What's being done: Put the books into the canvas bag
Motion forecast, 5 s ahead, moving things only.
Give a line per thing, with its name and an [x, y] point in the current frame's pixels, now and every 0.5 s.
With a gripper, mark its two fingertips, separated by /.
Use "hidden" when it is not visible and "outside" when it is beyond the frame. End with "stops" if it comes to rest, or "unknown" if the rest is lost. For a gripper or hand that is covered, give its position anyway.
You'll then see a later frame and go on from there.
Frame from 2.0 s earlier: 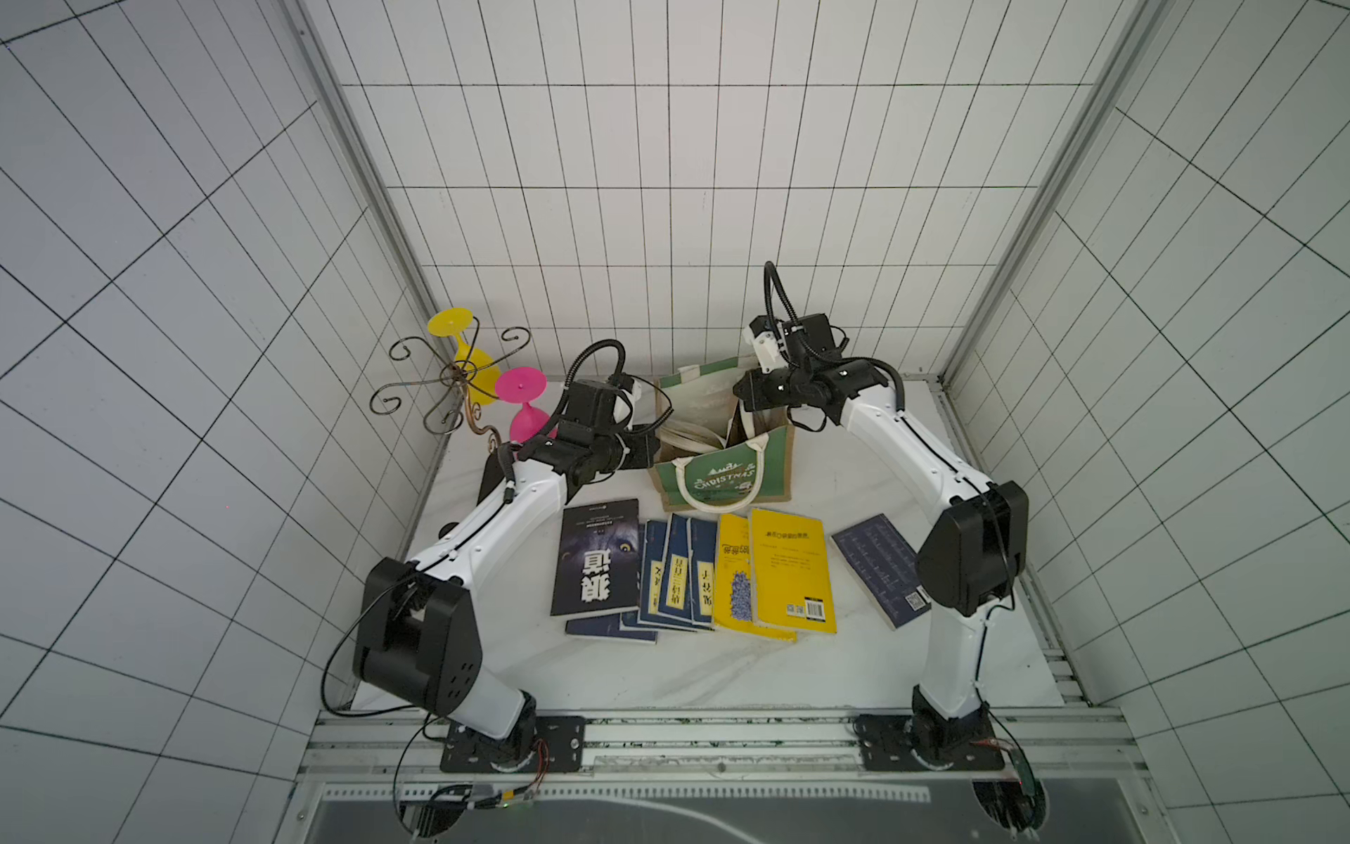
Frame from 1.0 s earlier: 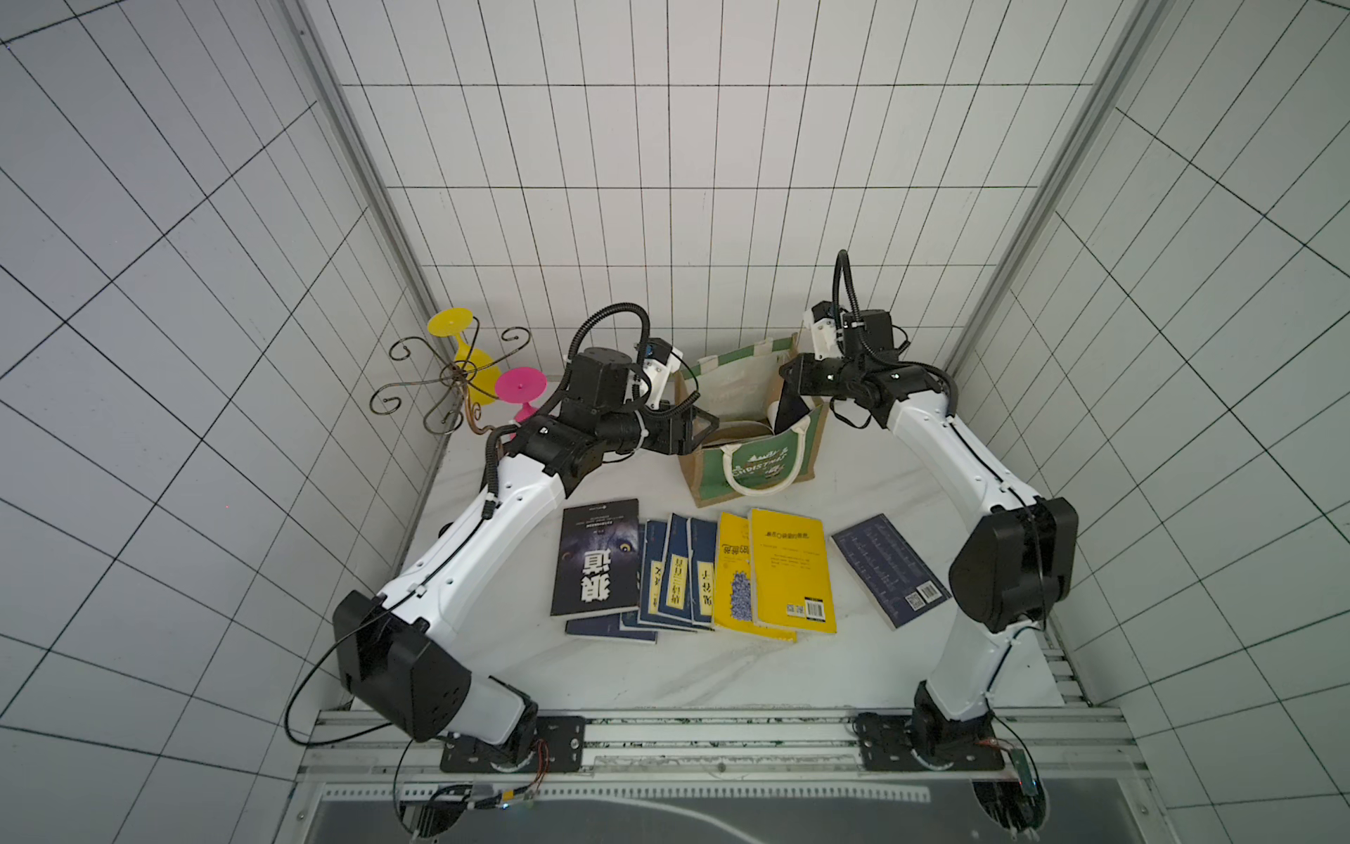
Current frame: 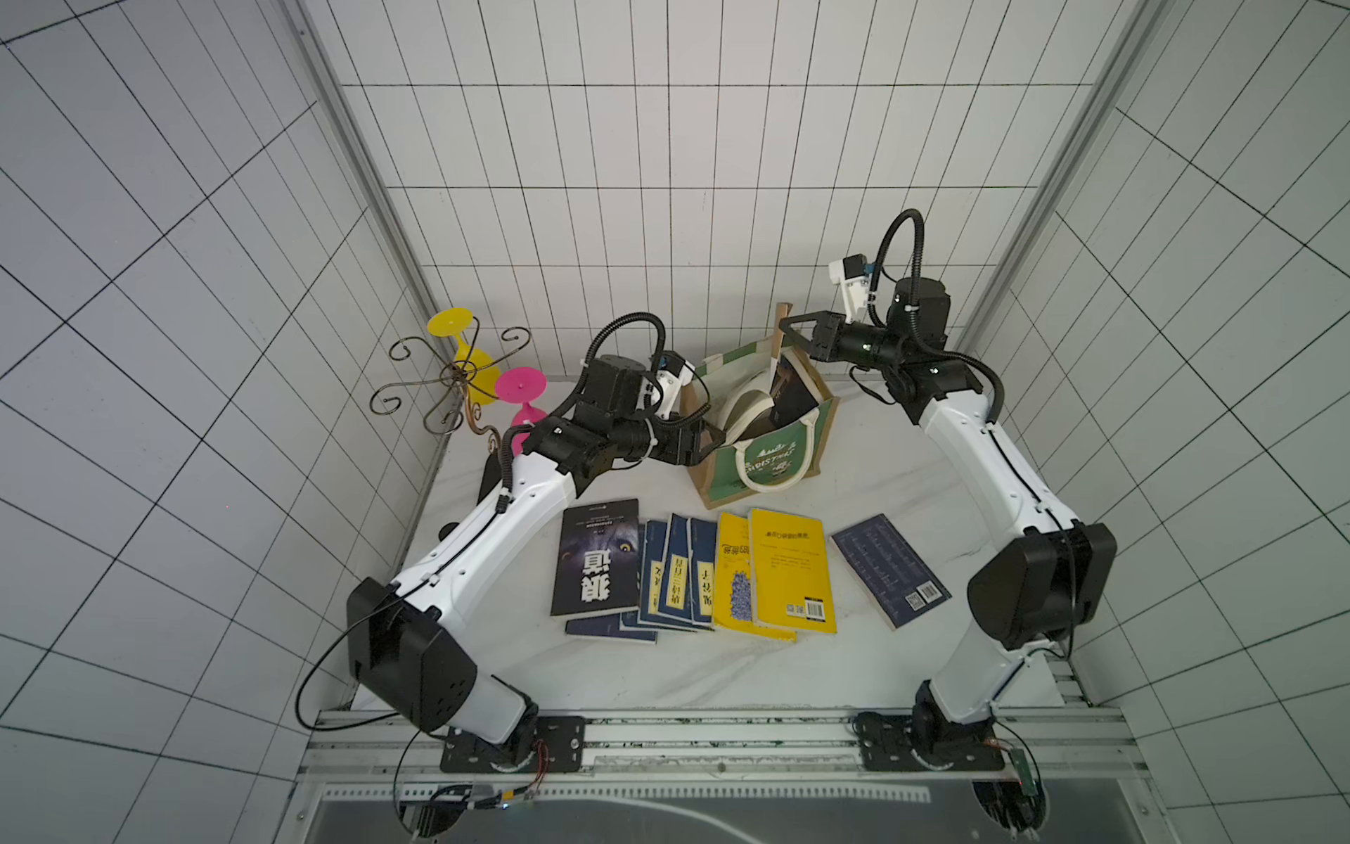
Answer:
orange and black book: [759, 392] [759, 388] [746, 425] [737, 546] [731, 586] [719, 594] [719, 591] [718, 588] [717, 586] [720, 560] [724, 517]
robot's left gripper: [694, 432]/[725, 439] [682, 433]/[713, 439] [623, 429]/[655, 433] [597, 453]/[628, 452] [664, 509]/[694, 517] [657, 549]/[687, 553] [664, 544]/[693, 549] [673, 549]/[701, 553] [672, 562]/[699, 567] [675, 566]/[701, 572] [674, 525]/[701, 534]
robot's right gripper: [784, 321]/[784, 321] [802, 285]/[803, 285] [802, 349]/[802, 348] [768, 501]/[768, 500] [775, 566]/[776, 565] [761, 604]/[779, 582] [757, 615]/[786, 617] [741, 639]/[770, 648] [735, 622]/[749, 626] [740, 595]/[742, 595] [761, 557]/[765, 556]

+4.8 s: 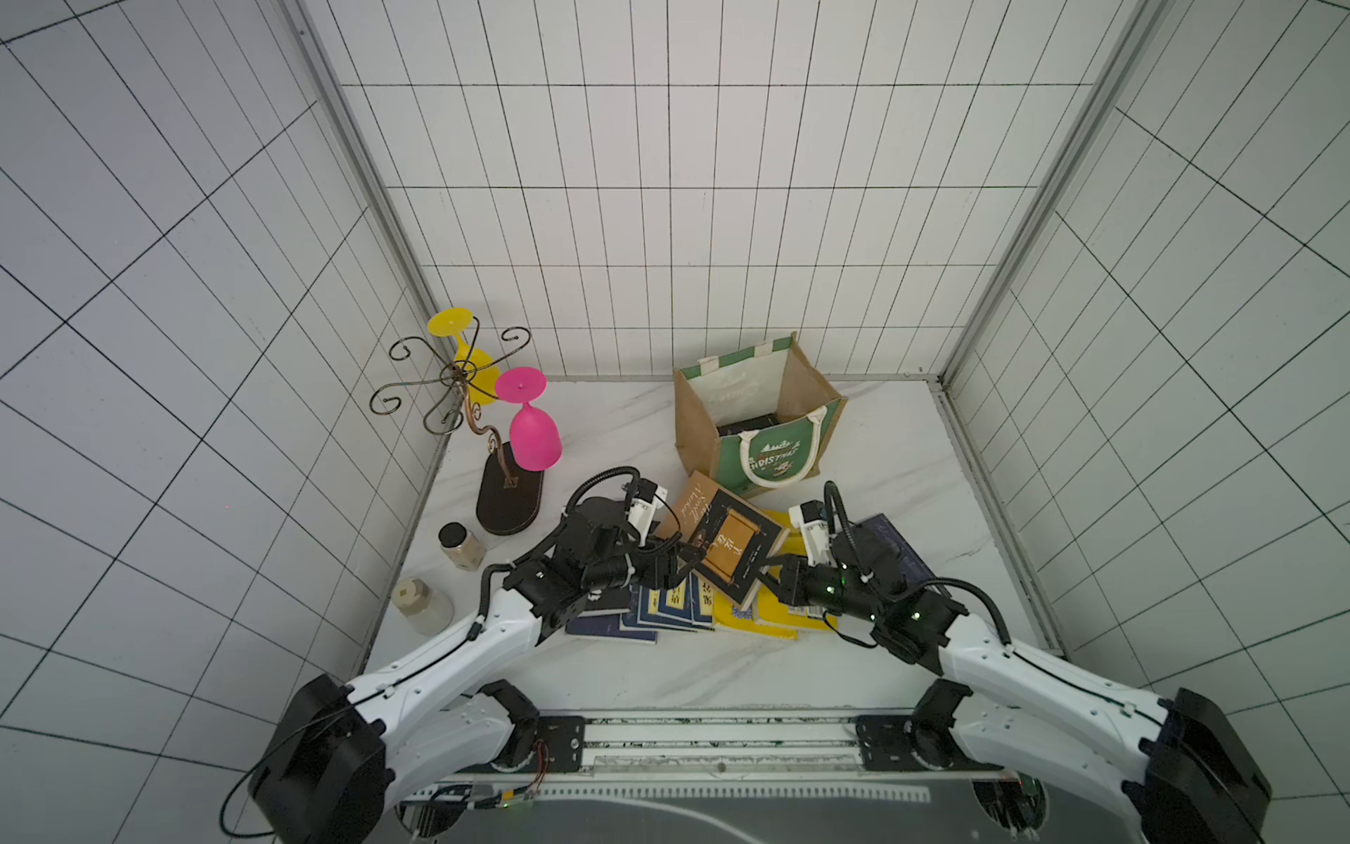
orange and black book: [723, 536] [726, 490] [705, 506] [716, 503] [722, 497] [726, 493] [751, 412] [772, 345] [783, 322] [773, 323] [773, 338]
robot's left gripper: [675, 547]/[702, 554] [653, 501]/[681, 510] [649, 475]/[675, 492] [656, 475]/[680, 502] [673, 488]/[675, 491] [677, 487]/[678, 490] [667, 474]/[678, 490] [645, 493]/[667, 513] stops
robot's right gripper: [752, 566]/[756, 566] [767, 518]/[770, 517] [765, 526]/[765, 523] [782, 526]/[781, 523] [787, 512]/[786, 509] [788, 500]/[780, 485] [778, 412]/[777, 411] [841, 324]/[840, 324] [834, 314]/[834, 315] [819, 301]/[821, 301] [797, 315]/[801, 314]

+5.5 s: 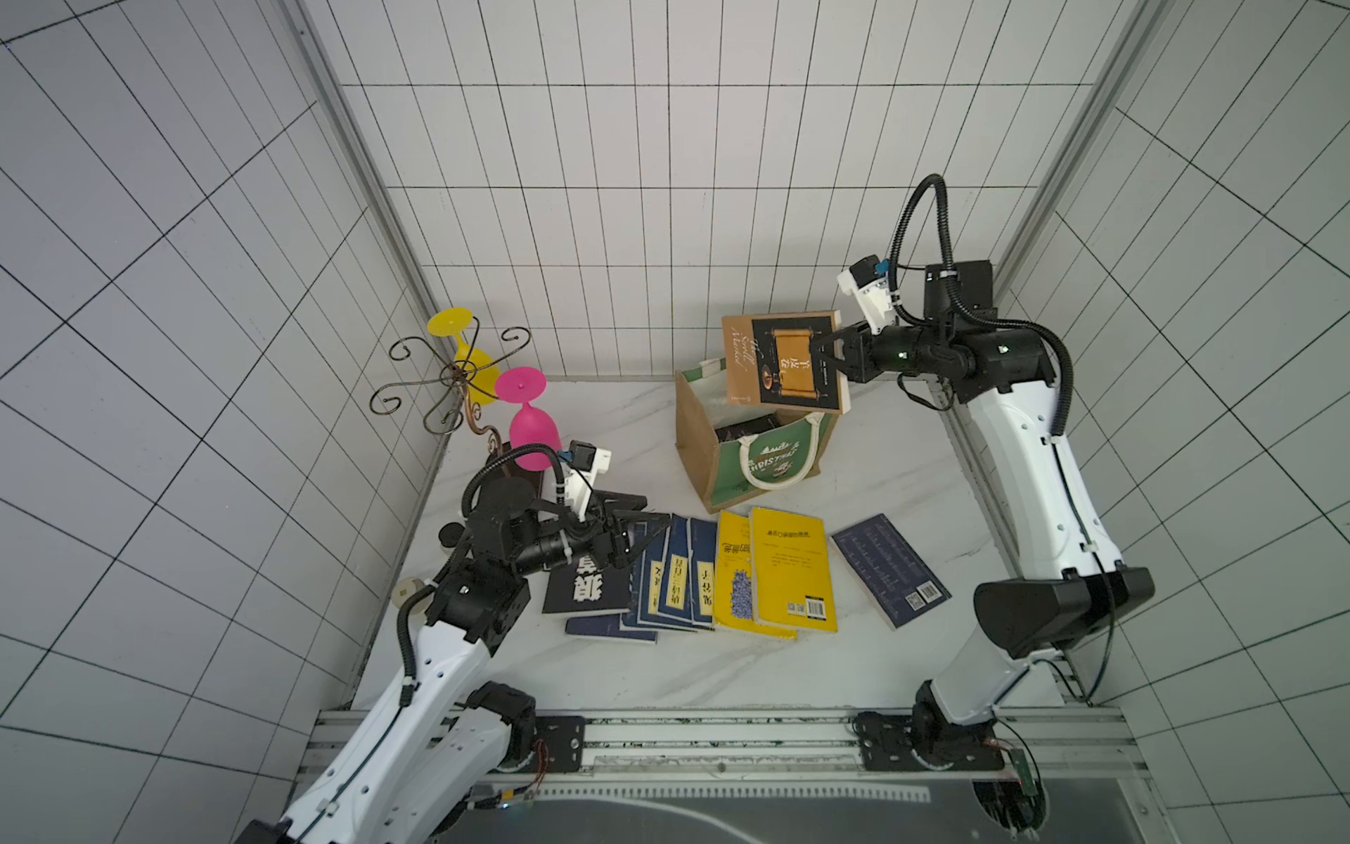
orange and black book: [783, 361] [762, 414] [753, 430] [754, 435] [754, 440] [755, 445] [753, 443] hidden hidden hidden hidden
yellow book with barcode: [791, 570] [791, 570] [791, 570] [791, 570] [791, 570] [791, 570] [791, 570] [791, 570] [791, 570] [775, 563] [758, 553]
robot's left gripper: [645, 500]/[668, 518] [645, 499]/[668, 518] [644, 499]/[667, 518] [655, 501]/[680, 515] [683, 458]/[712, 460] [700, 436]/[723, 436] [706, 428]/[707, 428] [672, 418]/[701, 418] [678, 537]/[719, 554] [717, 582]/[755, 598] [712, 586]/[751, 597]
robot's right gripper: [812, 347]/[816, 345] [772, 400]/[777, 398] [758, 406]/[771, 402] [763, 362]/[808, 348] [803, 385]/[856, 375] [811, 488]/[858, 483] [806, 524]/[849, 519] [797, 558]/[837, 564] [792, 572]/[830, 583] [776, 574]/[809, 580] [762, 577]/[792, 577]

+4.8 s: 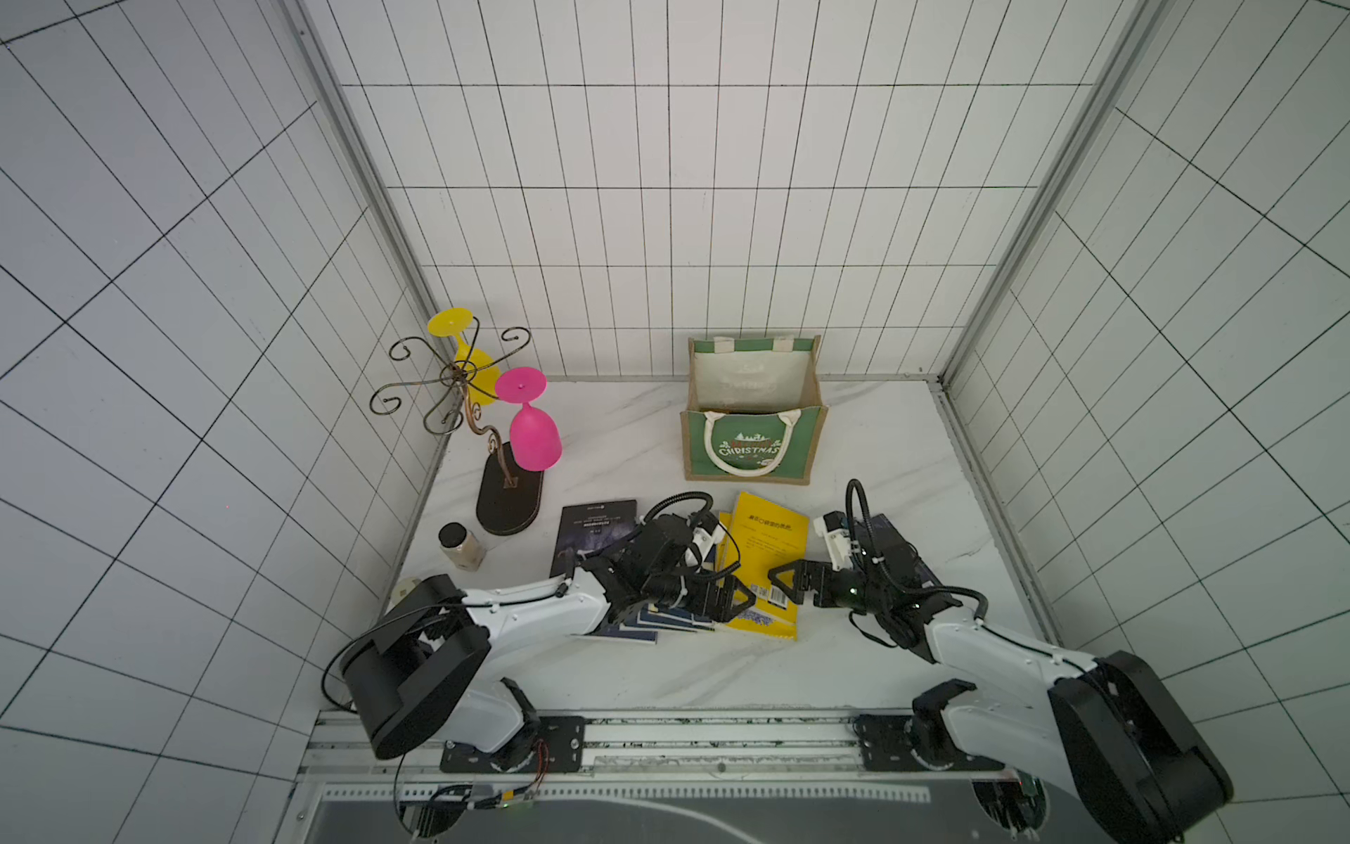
yellow book with barcode: [762, 555] [753, 551] [752, 548] [752, 545] [753, 551] [751, 556] [752, 565] [751, 582] [736, 596] [731, 586] [739, 598]
robot's left gripper: [714, 588]/[753, 600] [698, 573]/[734, 579] [707, 578]/[722, 582] [711, 575]/[715, 576] [713, 580]/[717, 581] [713, 580]/[716, 582] [705, 591]/[709, 593] [703, 597]/[706, 600] [693, 593]/[696, 595] stops
robot's right gripper: [767, 575]/[798, 577] [755, 578]/[785, 577] [750, 580]/[779, 578] [749, 580]/[778, 577] [774, 545]/[792, 549] [785, 538]/[796, 540] [789, 537]/[798, 536] [790, 541]/[790, 543] [779, 554]/[779, 554] [782, 543]/[784, 532] [787, 532]/[790, 517]

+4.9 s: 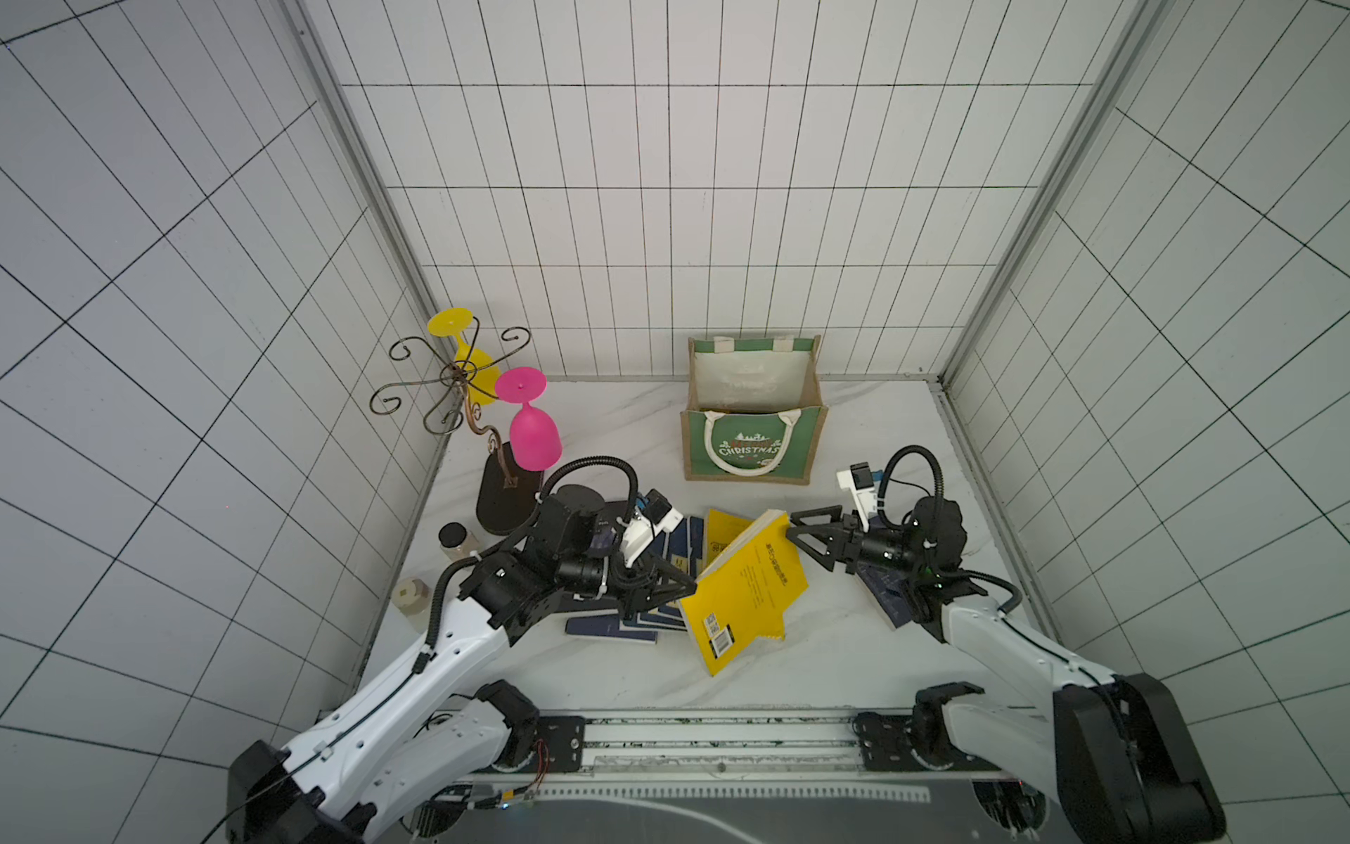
yellow book with barcode: [742, 591] [726, 628] [715, 656] [707, 677] [706, 675] [705, 673] [705, 631] [706, 557] [705, 549] [709, 539] [717, 505]
robot's left gripper: [693, 584]/[695, 588] [697, 590]/[699, 594] [691, 554]/[695, 558] [645, 615]/[669, 616] [643, 646]/[668, 644] [653, 645]/[676, 644] [653, 613]/[682, 620] [614, 530]/[655, 535] [657, 535]/[665, 542] [668, 525]/[670, 527] [670, 511]/[671, 513]
robot's right gripper: [787, 531]/[791, 517] [772, 561]/[769, 546] [771, 580]/[773, 569] [753, 610]/[769, 601] [746, 659]/[767, 650] [748, 666]/[749, 665] [746, 610]/[749, 608] [758, 525]/[760, 523] [761, 528]/[761, 525] [763, 518]/[759, 507] [761, 525]/[757, 511]

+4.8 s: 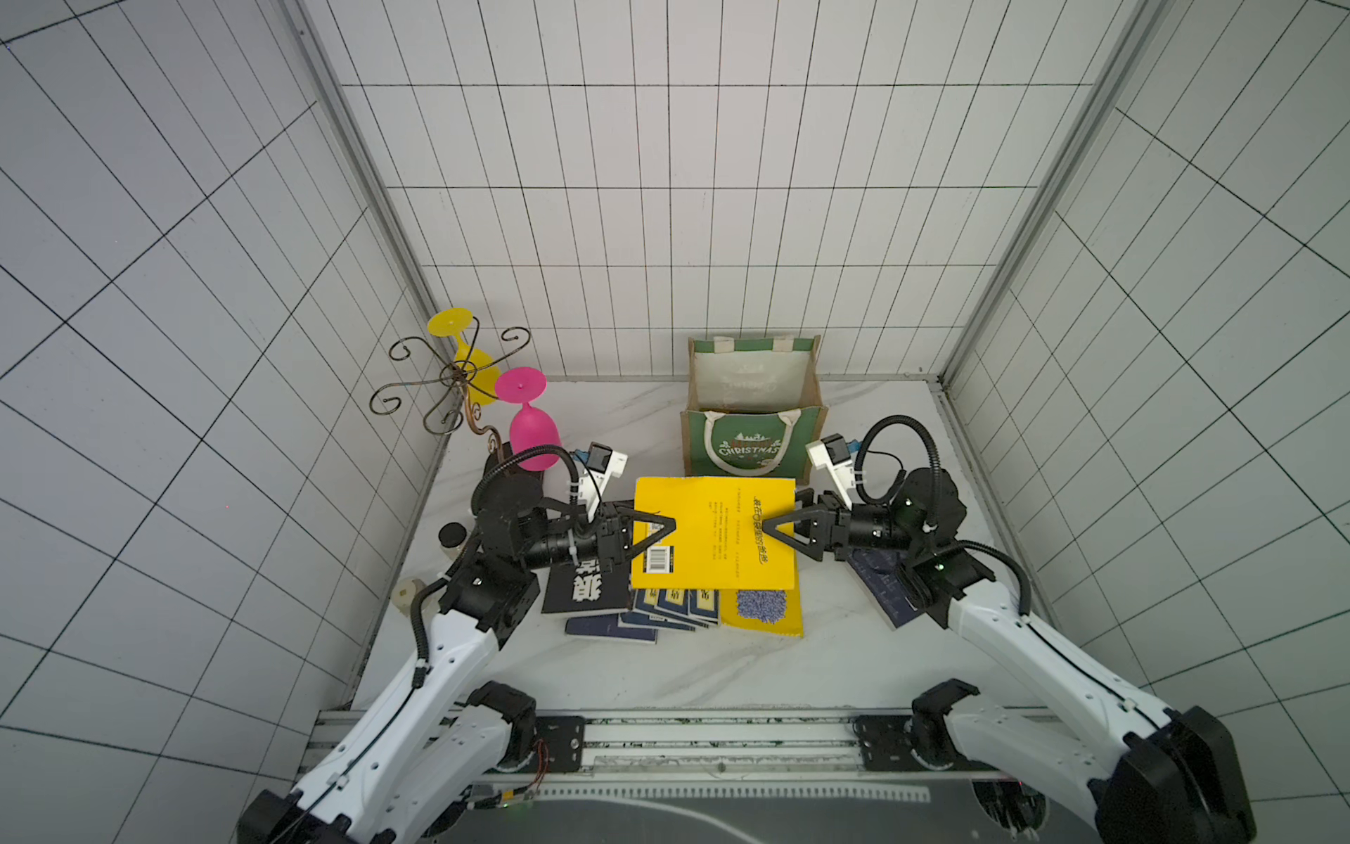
yellow book with barcode: [713, 534] [723, 461] [734, 388] [748, 334] [769, 354] [763, 363] [745, 380] [745, 409] [745, 419] [747, 425] [749, 430]
robot's left gripper: [671, 520]/[673, 522] [671, 502]/[673, 503] [636, 498]/[667, 511] [613, 510]/[654, 526] [613, 511]/[654, 528] [613, 512]/[654, 528] [613, 512]/[654, 529] [613, 512]/[654, 529] [614, 512]/[655, 529] [646, 531]/[682, 551] [689, 574]/[725, 592]
robot's right gripper: [762, 525]/[758, 511] [758, 517]/[755, 510] [763, 425]/[763, 425] [781, 323]/[783, 325] [805, 352]/[809, 353] [780, 360]/[784, 361] [768, 369]/[773, 370] [760, 405]/[765, 406] [754, 398]/[771, 403] [750, 367]/[788, 369] [773, 488]/[816, 487]

